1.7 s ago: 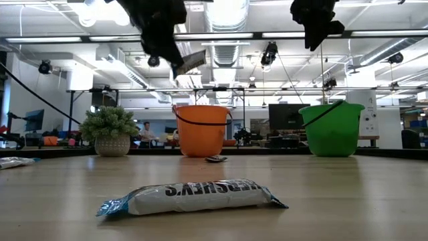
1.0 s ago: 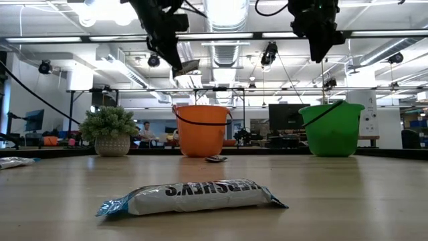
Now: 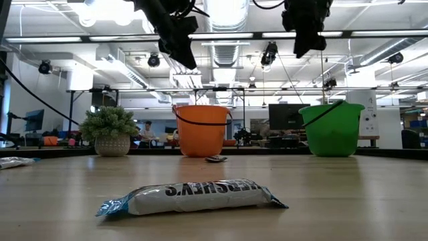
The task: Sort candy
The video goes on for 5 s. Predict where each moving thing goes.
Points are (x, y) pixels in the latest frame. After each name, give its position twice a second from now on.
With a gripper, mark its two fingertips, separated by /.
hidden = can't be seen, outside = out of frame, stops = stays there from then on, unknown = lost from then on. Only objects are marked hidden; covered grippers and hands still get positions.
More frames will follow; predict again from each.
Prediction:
robot's left gripper: (194, 67)/(196, 66) (177, 63)/(178, 61) (167, 47)/(169, 44) (158, 22)/(159, 18) (156, 9)/(156, 6) stops
robot's right gripper: (295, 55)/(297, 59) (276, 48)/(277, 51) (262, 29)/(261, 34) (250, 8)/(248, 26) outside/(229, 26) (221, 56)/(221, 77) (213, 66)/(217, 84) (215, 67)/(218, 87) (212, 90)/(215, 114) (227, 119)/(226, 138) (238, 157)/(236, 165)

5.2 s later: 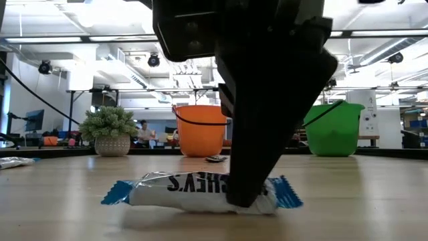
white Hershey's candy bar: (202, 192) (215, 154) (206, 105) (202, 68) (212, 60) (213, 54) (211, 48) (210, 46) (209, 45) (209, 44) (203, 52)
robot's left gripper: (156, 10)/(156, 6) (156, 10)/(156, 6) (156, 10)/(156, 6) (156, 10)/(156, 6) (162, 31)/(163, 28) (179, 44)/(180, 38) (196, 44)/(197, 35) (201, 44)/(203, 36) (206, 47)/(207, 40) (206, 43)/(207, 43) (200, 53)/(200, 53)
robot's right gripper: (249, 155)/(249, 156) (249, 120)/(249, 120) (219, 79)/(219, 80) (211, 60)/(211, 60) (222, 59)/(222, 59) (218, 56)/(218, 56) (220, 52)/(220, 52) (218, 48)/(218, 48) (217, 45)/(217, 45) (217, 44)/(217, 45) (222, 43)/(225, 46)

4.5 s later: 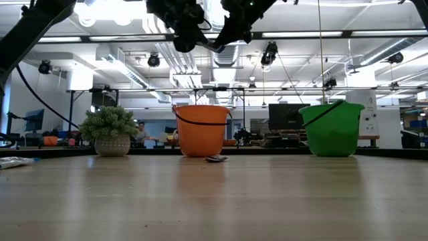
white Hershey's candy bar: (209, 44) (203, 52) (198, 60) (195, 66) (195, 68) hidden hidden hidden hidden hidden hidden
robot's left gripper: (206, 43)/(207, 43) (200, 53)/(200, 53) (196, 56)/(196, 56) (190, 62)/(190, 62) (191, 64)/(192, 63) (192, 67)/(192, 64) (190, 56)/(190, 53) (185, 52)/(185, 48) (182, 53)/(183, 49) (175, 34)/(175, 29) (166, 16)/(166, 11)
robot's right gripper: (217, 44)/(217, 45) (222, 43)/(225, 46) (233, 53)/(237, 55) (246, 62)/(250, 63) (247, 63)/(250, 63) (246, 63)/(250, 64) (236, 68)/(238, 70) (230, 87)/(234, 91) (219, 93)/(228, 98) (211, 101)/(222, 106) (215, 112)/(230, 115)

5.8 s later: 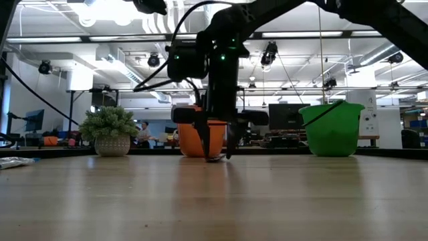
brown candy bar: (216, 159) (216, 159) (217, 156) (236, 122) (262, 72) (320, 20) hidden hidden hidden hidden hidden
robot's left gripper: (166, 13)/(165, 8) (166, 13)/(166, 8) (166, 13)/(166, 8) (166, 13)/(166, 8) (164, 17)/(164, 13) (164, 17)/(164, 13) (164, 17)/(164, 13) (164, 17)/(164, 13) (164, 17)/(164, 13) (164, 17)/(164, 13) (155, 29)/(158, 25)
robot's right gripper: (207, 153)/(226, 154) (212, 158)/(219, 158) (215, 152)/(215, 152) (232, 123)/(232, 123) (262, 67)/(263, 67) outside outside outside outside outside (306, 11)/(318, 18)

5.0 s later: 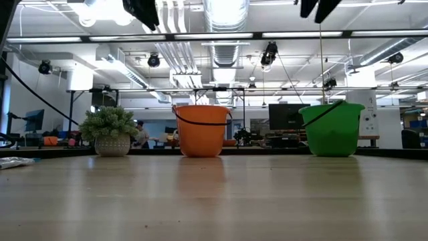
white Hershey's candy bar: (12, 163) (12, 163) (12, 163) (12, 163) (12, 163) (12, 163) (12, 163) (12, 163) (12, 163) (16, 157) (46, 134)
robot's left gripper: (155, 29)/(158, 25) (154, 32)/(158, 27) (152, 49)/(161, 46) (122, 61)/(132, 59) (91, 76)/(104, 75) (50, 102)/(65, 103) (18, 131)/(35, 132) (6, 151)/(23, 151) outside/(14, 169) outside/(0, 165) (47, 139)/(47, 139)
robot's right gripper: (306, 11)/(318, 18) (296, 22)/(303, 24) (308, 21)/(313, 21) (306, 24)/(309, 23) (298, 30)/(302, 29) (294, 32)/(297, 30) (294, 32)/(297, 30) (294, 32)/(297, 30) (290, 30)/(294, 29) (291, 30)/(294, 29) (287, 29)/(292, 28)

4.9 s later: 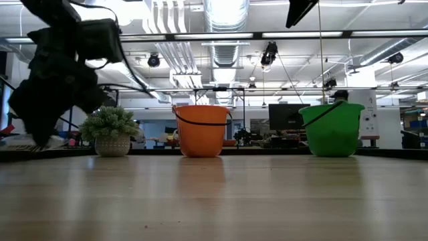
white Hershey's candy bar: (33, 143) (98, 100) (147, 59) (171, 12) (182, 1) (188, 0) (190, 1) (193, 4) (200, 17) (197, 53) (189, 76)
robot's left gripper: (35, 148)/(35, 148) (104, 102)/(104, 102) (153, 59)/(153, 59) (179, 11)/(179, 10) outside outside outside outside outside outside outside
robot's right gripper: (288, 29)/(292, 28) (280, 26)/(288, 29) (275, 20)/(283, 27) (220, 6)/(228, 17) outside outside/(196, 2) outside/(194, 3) outside/(193, 1) (201, 17)/(202, 18) (194, 57)/(194, 58) (191, 85)/(193, 86)

